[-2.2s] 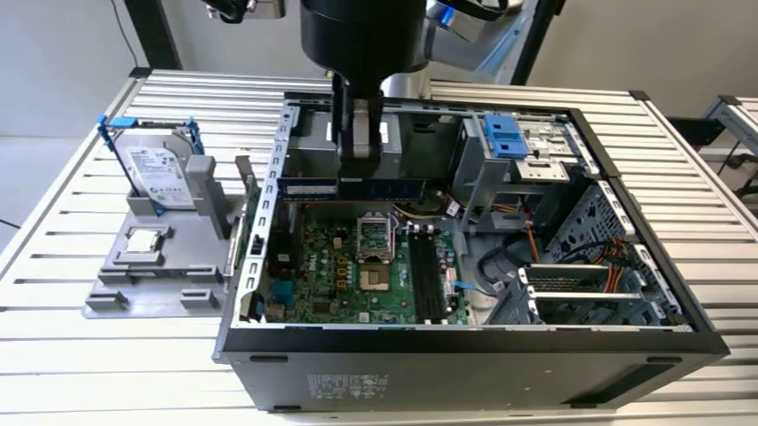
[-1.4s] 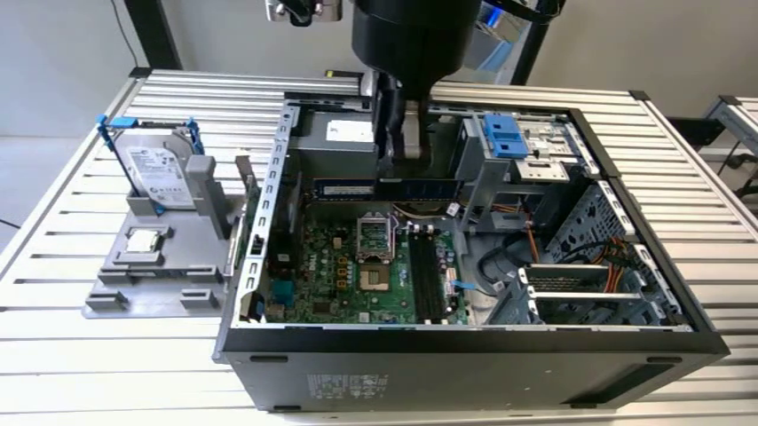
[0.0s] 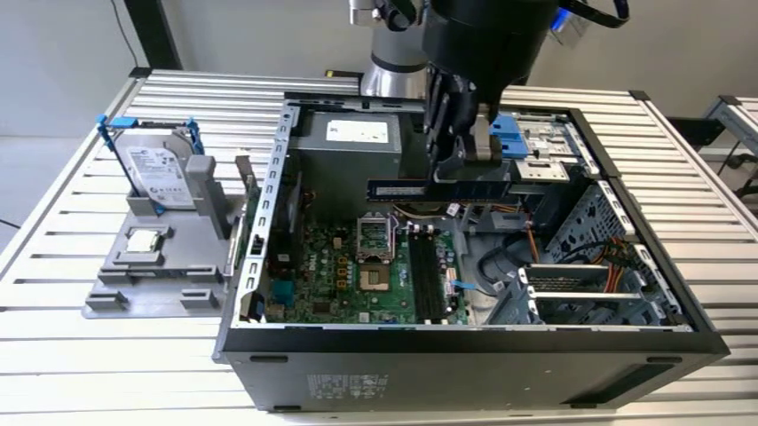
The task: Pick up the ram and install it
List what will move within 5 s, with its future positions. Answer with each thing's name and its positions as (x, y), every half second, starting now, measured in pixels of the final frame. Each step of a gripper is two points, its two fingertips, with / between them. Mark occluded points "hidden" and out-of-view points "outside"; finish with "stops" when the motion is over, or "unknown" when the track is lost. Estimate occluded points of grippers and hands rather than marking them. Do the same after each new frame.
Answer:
RAM stick: (438, 191) (449, 191) (459, 191) (464, 190) (464, 189) (465, 186) (466, 184) (466, 180) (467, 179) (467, 177) (468, 172)
gripper: (431, 193)/(431, 193) (447, 194)/(447, 194) (457, 194)/(457, 194) (458, 194)/(458, 194) (458, 192)/(458, 192) (459, 190)/(459, 190) (459, 186)/(459, 186) (458, 183)/(458, 183) (458, 183)/(458, 183) (460, 180)/(460, 180) (460, 174)/(460, 174)

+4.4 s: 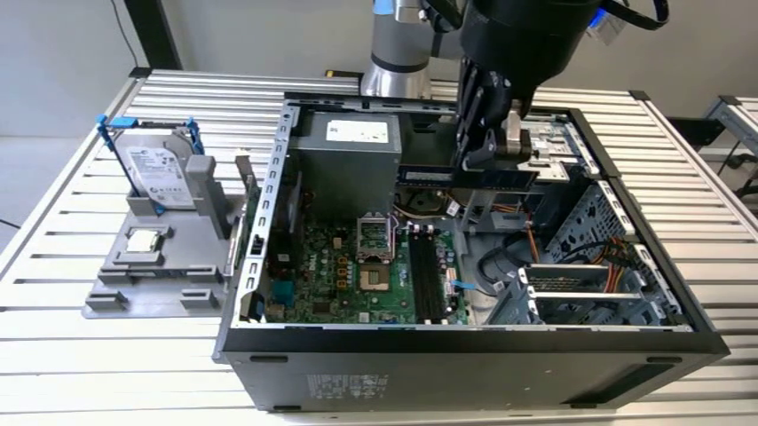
RAM stick: (467, 178) (468, 173) (468, 168) (469, 165) stops
gripper: (459, 180)/(459, 180) (460, 175)/(460, 175) (461, 171)/(461, 171) (461, 167)/(461, 167) stops

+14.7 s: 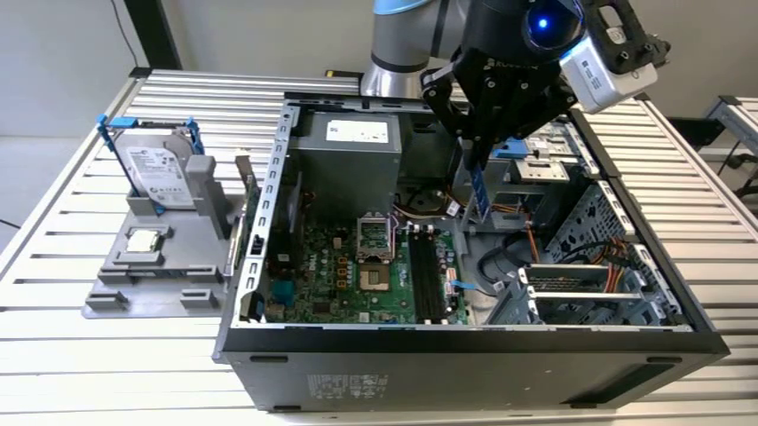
RAM stick: (474, 167) (476, 169) (478, 171) (479, 172) (481, 175) (480, 179) (478, 184) (477, 188) (476, 193) (475, 200) (473, 208)
gripper: (472, 166)/(472, 166) (475, 168)/(475, 168) (478, 172)/(478, 172) (479, 173)/(479, 173) (480, 173)/(480, 173) (480, 173)/(480, 173) (479, 178)/(479, 178) (477, 183)/(477, 183) (475, 193)/(475, 193) (474, 199)/(474, 199) (473, 204)/(473, 204)

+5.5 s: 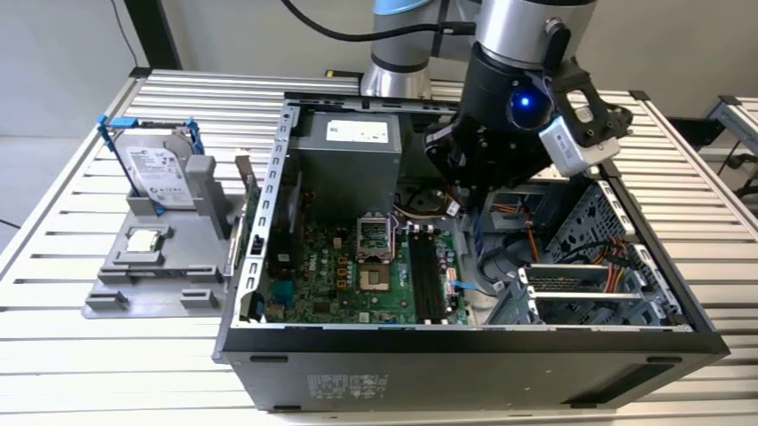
RAM stick: (471, 215) (468, 220) (465, 225) (463, 230) (462, 234) (459, 238) (456, 242) (454, 245) (451, 249) (449, 253) (447, 257)
gripper: (471, 210)/(471, 210) (469, 215)/(469, 215) (467, 219)/(467, 219) (464, 223)/(464, 223) (462, 227)/(462, 227) (459, 231)/(459, 231) (456, 236)/(456, 236) (453, 240)/(453, 240) (450, 244)/(450, 244) (449, 247)/(449, 247) (448, 250)/(448, 250)

